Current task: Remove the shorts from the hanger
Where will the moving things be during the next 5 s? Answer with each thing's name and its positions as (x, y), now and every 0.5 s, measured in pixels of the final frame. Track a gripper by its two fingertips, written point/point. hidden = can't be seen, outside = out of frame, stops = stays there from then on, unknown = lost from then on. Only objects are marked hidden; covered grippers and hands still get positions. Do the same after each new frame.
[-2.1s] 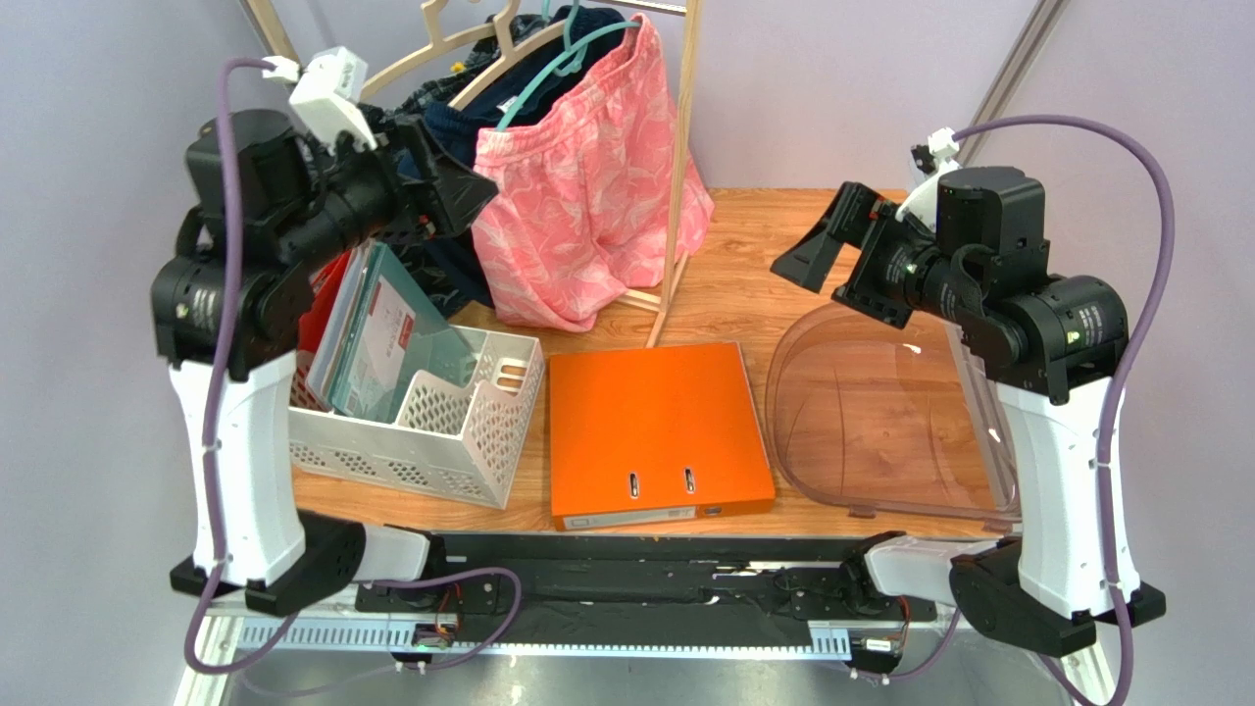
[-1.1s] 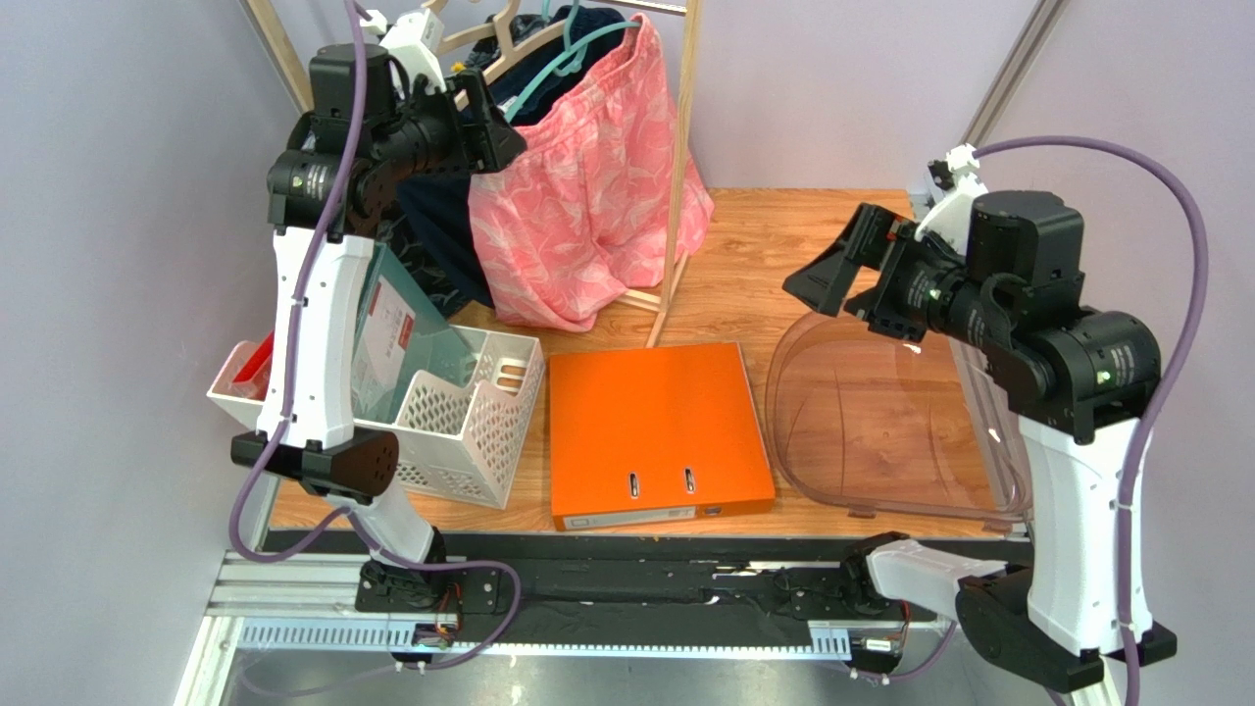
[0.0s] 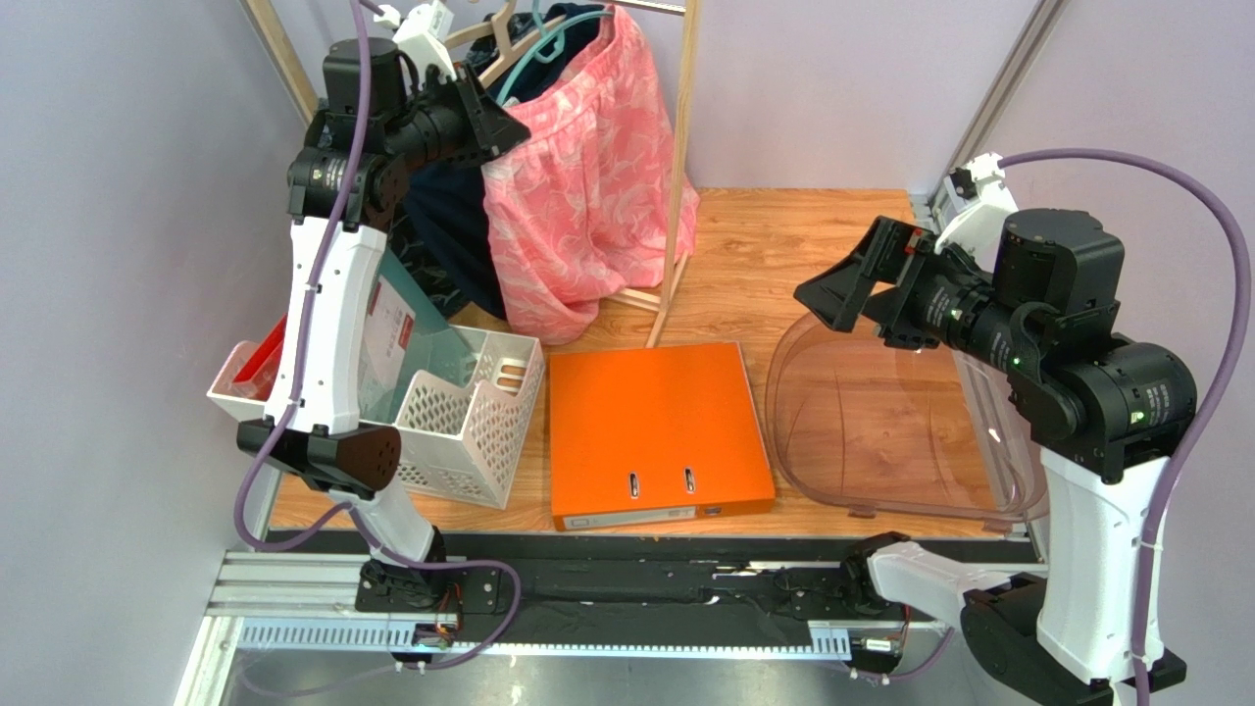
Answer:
pink patterned shorts: (588, 190) (606, 184) (604, 190) (584, 200) (546, 232) (533, 254) (563, 254) (568, 277) (605, 296) (634, 317) (640, 325)
teal plastic hanger: (549, 63) (568, 55) (572, 65) (548, 90) (505, 109) (502, 124) (543, 138) (555, 170) (626, 193) (668, 218) (677, 230)
robot's left gripper: (521, 133)/(525, 132) (544, 113)/(548, 112) (549, 126)/(553, 124) (522, 166)/(526, 165) (467, 194)/(472, 194) (463, 215)/(468, 215) (507, 225)/(511, 226) (489, 255)/(493, 257) (573, 256)/(576, 258) (602, 276)/(605, 278) (602, 282)/(605, 284)
robot's right gripper: (800, 292)/(860, 303) (799, 292)/(859, 302) (789, 288)/(849, 298) (777, 292)/(833, 301) (765, 280)/(818, 291) (763, 276)/(815, 287) (729, 240)/(780, 245) (698, 225)/(749, 227) (716, 201)/(766, 202) (704, 186)/(752, 188) (661, 202)/(712, 193)

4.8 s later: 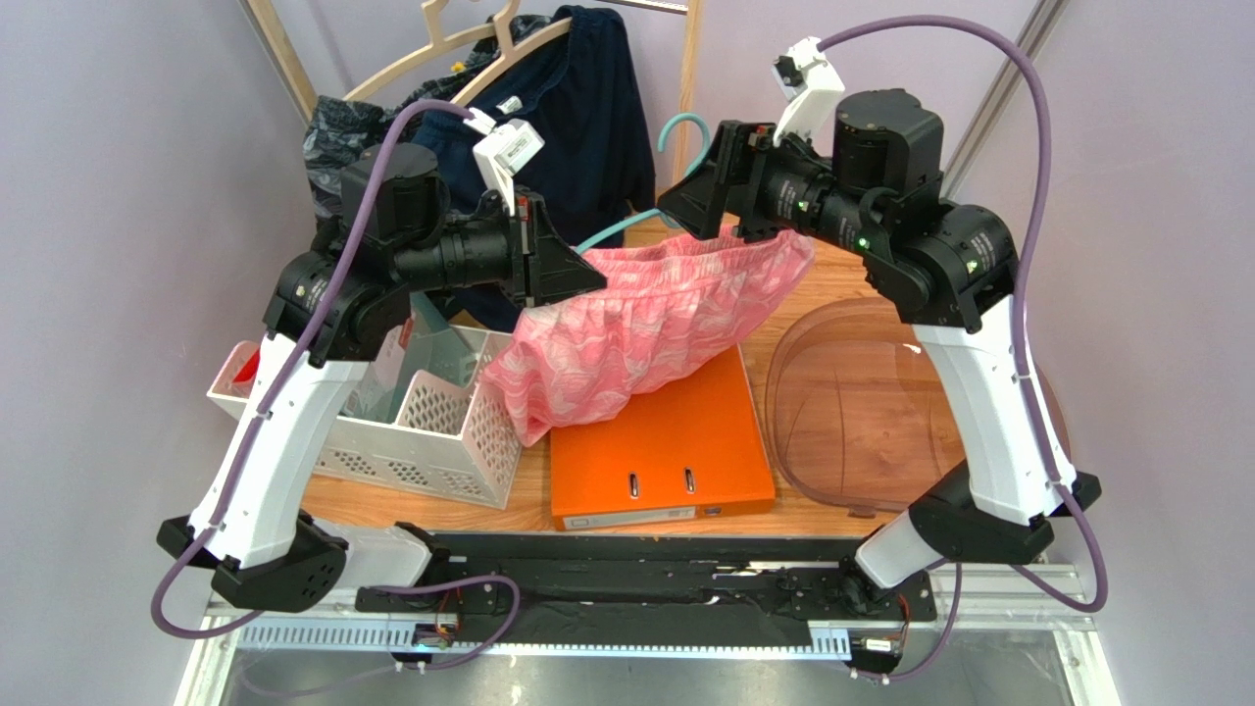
pink patterned shorts: (639, 324) (640, 328) (634, 329) (632, 335) (633, 333) (635, 333) (635, 336) (632, 342) (628, 347) (621, 349) (623, 335)
robot's left gripper: (603, 279)/(606, 281) (603, 286)/(606, 288) (594, 294)/(597, 296) (574, 267)/(600, 282) (553, 258)/(579, 275) (595, 213)/(616, 227) (647, 212)/(658, 217) (647, 231)/(660, 240) (644, 249)/(654, 256) (635, 245)/(635, 245) (624, 244)/(624, 244)
robot's right gripper: (663, 201)/(712, 195) (665, 196)/(709, 186) (660, 195)/(671, 192) (668, 187)/(670, 186) (677, 183)/(679, 182) (674, 184)/(677, 183) (677, 185)/(680, 184) (677, 192)/(679, 191) (670, 190)/(673, 189) (655, 197)/(686, 189) (723, 212)/(783, 209)

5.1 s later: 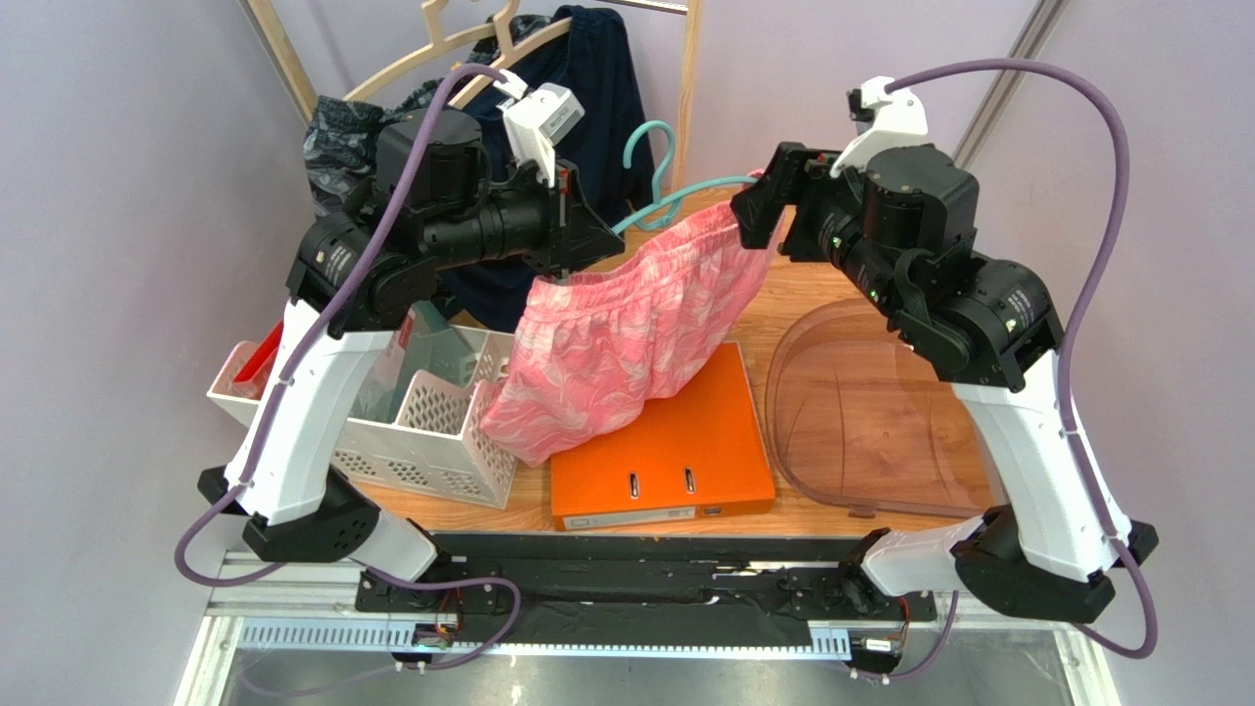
pink patterned shorts: (624, 331) (624, 335) (624, 335) (629, 326) (628, 327) (624, 333) (612, 375) (663, 314) (788, 257) (1028, 309) (930, 372)
teal plastic hanger: (655, 218) (653, 226) (655, 227) (659, 227) (649, 216) (636, 203) (613, 134) (556, 151) (506, 230) (511, 255) (524, 255)
robot's left gripper: (622, 245)/(622, 245) (617, 258)/(617, 258) (618, 262)/(618, 262) (621, 259)/(621, 259) (603, 251)/(603, 251) (594, 228)/(594, 228) (603, 148)/(603, 148) (509, 190)/(509, 190) (482, 266)/(482, 266) (491, 282)/(491, 282) (506, 277)/(506, 277)
robot's right gripper: (738, 200)/(800, 204) (727, 216)/(768, 225) (752, 225)/(768, 230) (774, 207)/(775, 207) (794, 217)/(795, 218) (766, 229)/(766, 230) (691, 225)/(691, 226) (739, 134)/(740, 135) (912, 73)/(912, 74) (1195, 128)/(1196, 129) (968, 181)/(969, 182)

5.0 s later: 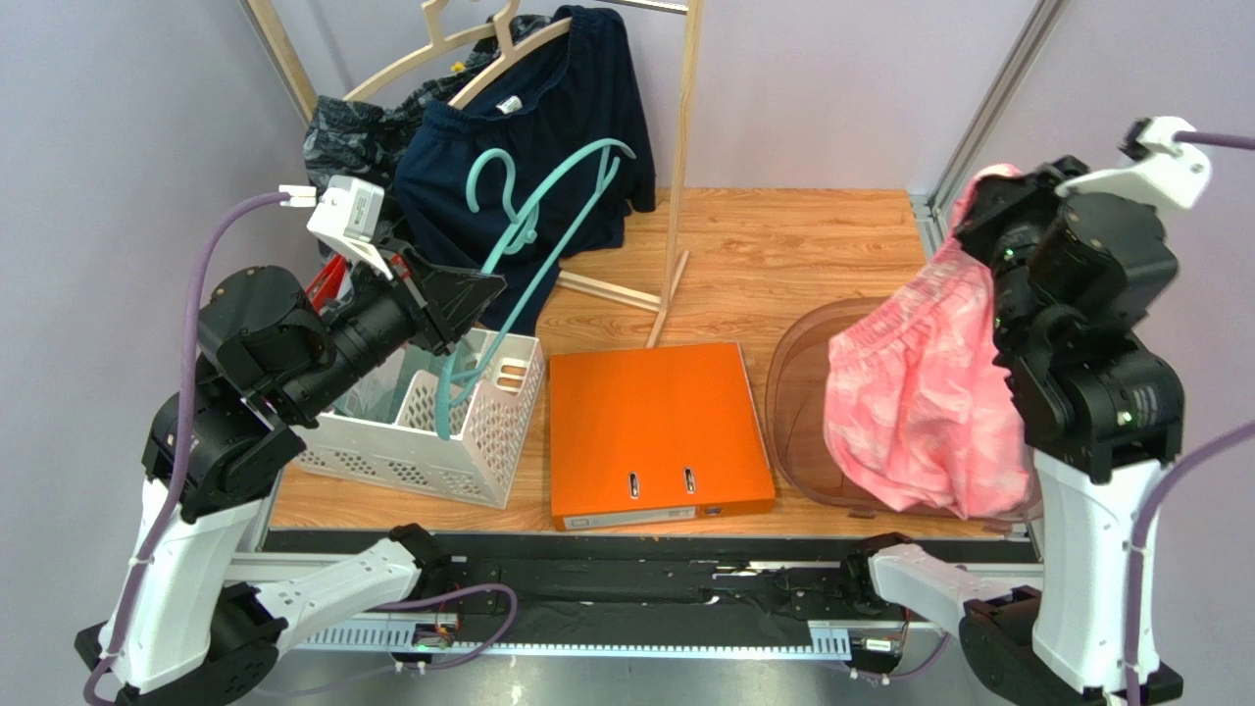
pink patterned shorts: (935, 373) (845, 359) (895, 414) (878, 422) stops
robot's left gripper: (504, 277)/(504, 277) (502, 279)/(502, 279) (491, 282)/(491, 282) (513, 283)/(513, 283) (528, 284)/(528, 284) (517, 271)/(517, 271) (529, 255)/(529, 255) (522, 258)/(522, 258) (527, 265)/(527, 265) (524, 265)/(524, 265) (502, 272)/(514, 262)
robot's right gripper: (992, 184)/(993, 185) (938, 258)/(940, 258) (1017, 359)/(1018, 360) (866, 330)/(903, 353) (838, 318)/(895, 353) (596, 338)/(638, 324) (498, 392)/(534, 366) (496, 406)/(527, 379) (494, 398)/(513, 381) (501, 397)/(503, 395) (503, 386)/(504, 385)

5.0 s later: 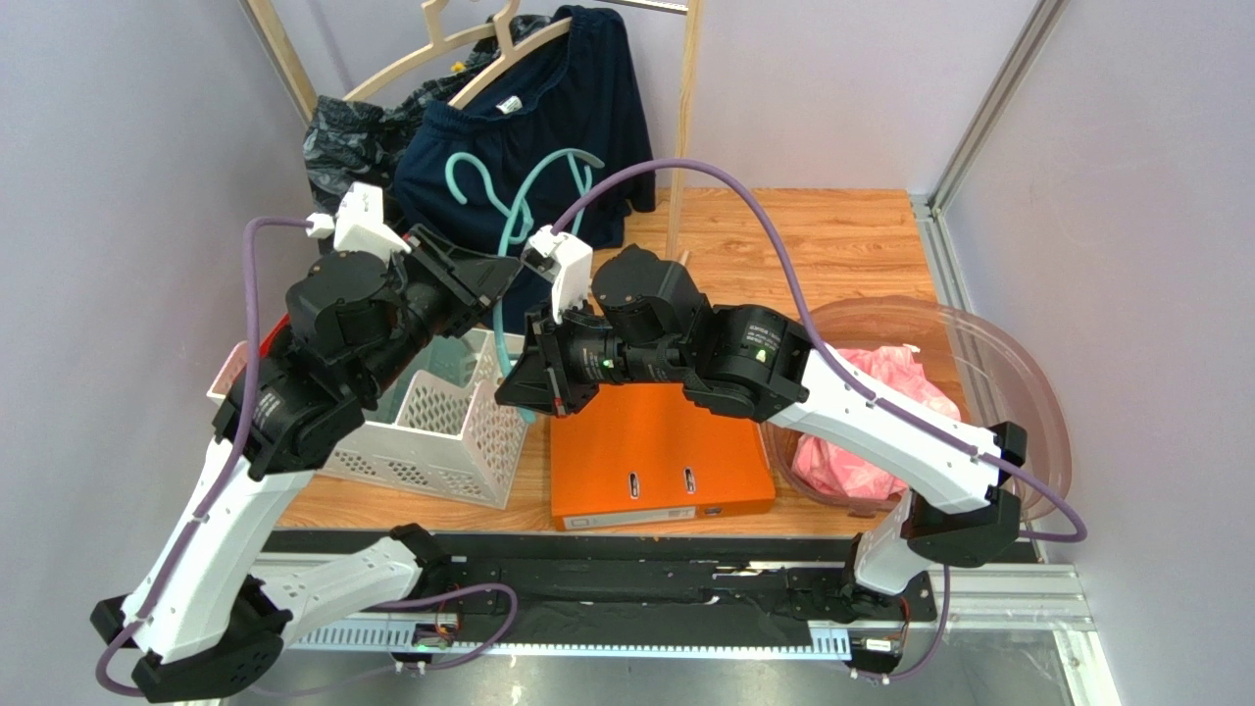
teal plastic hanger: (526, 251) (553, 219) (551, 164) (577, 105) (588, 78) (585, 62) (584, 90) (590, 85) (597, 63) (600, 64) (598, 88)
robot's left gripper: (510, 268)/(516, 263) (439, 292)/(473, 273) (363, 314)/(399, 299) (337, 314)/(377, 304) (329, 313)/(371, 303) (329, 313)/(370, 304) (331, 313)/(372, 304) (349, 307)/(391, 299) (353, 307)/(393, 299) (363, 307)/(402, 300) (371, 308)/(409, 300)
robot's right gripper: (503, 391)/(504, 390) (507, 346)/(508, 345) (490, 241)/(491, 242) (507, 152)/(508, 153) (517, 119)/(517, 120) (518, 89)/(518, 90) (514, 120)/(515, 121) (517, 134)/(518, 134) (526, 97)/(526, 98) (526, 107)/(526, 108) (526, 151)/(527, 152)

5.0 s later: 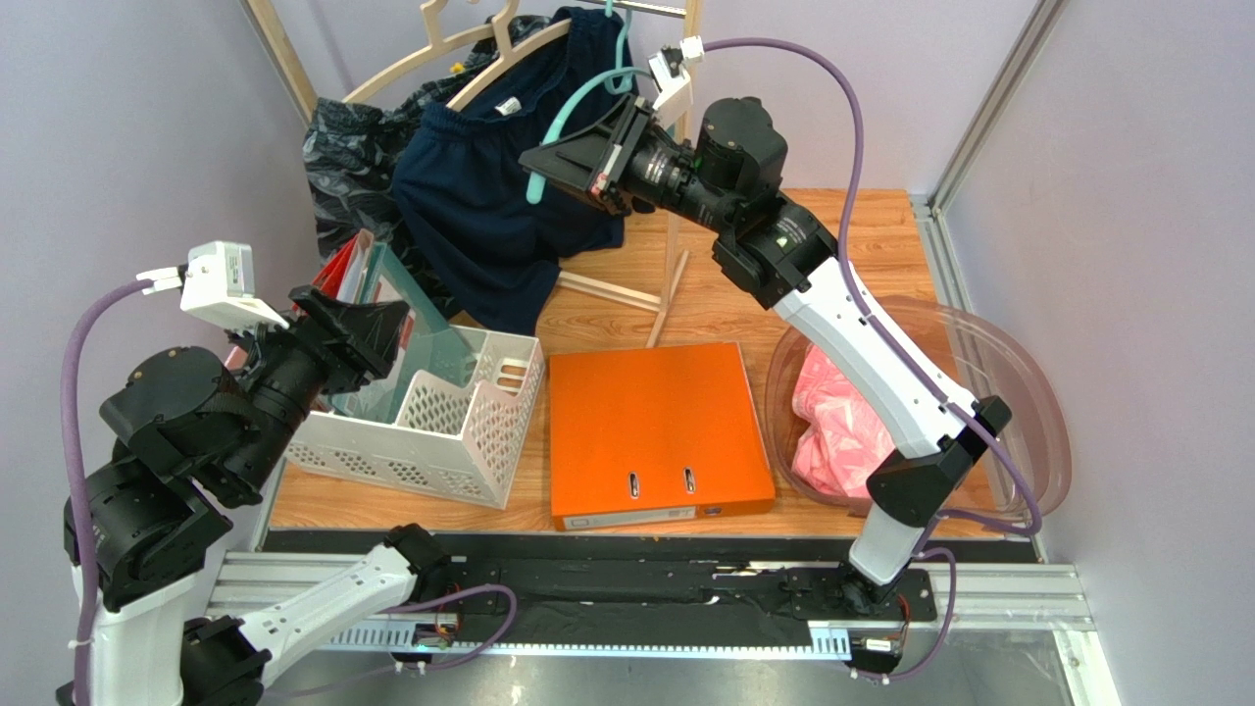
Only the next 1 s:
teal plastic hanger: (598, 90) (606, 98) (655, 103)
robot's left gripper: (371, 308)/(409, 300) (374, 307)/(412, 300) (402, 302)/(442, 297)
robot's right gripper: (527, 158)/(528, 159) (533, 193)/(541, 198) (567, 225)/(613, 237)

